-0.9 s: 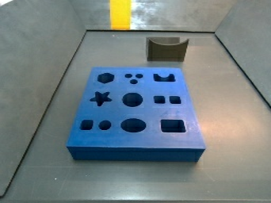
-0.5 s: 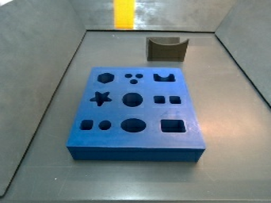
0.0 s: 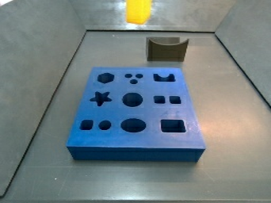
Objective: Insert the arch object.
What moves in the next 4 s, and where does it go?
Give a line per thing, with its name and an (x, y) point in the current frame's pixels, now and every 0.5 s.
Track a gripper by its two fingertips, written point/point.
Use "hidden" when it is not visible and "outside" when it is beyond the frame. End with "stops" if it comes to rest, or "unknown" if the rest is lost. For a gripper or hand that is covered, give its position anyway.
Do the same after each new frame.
yellow arch block: (139, 3) (149, 8) (157, 16) (164, 25) (165, 41) (163, 53) (166, 57) (169, 65) (166, 77)
gripper: outside outside (167, 6)/(153, 0) (169, 21)/(162, 14) (166, 43)/(163, 35) (162, 55)/(161, 46) (165, 56)/(165, 48) (170, 65)/(169, 56) (167, 77)/(166, 68)

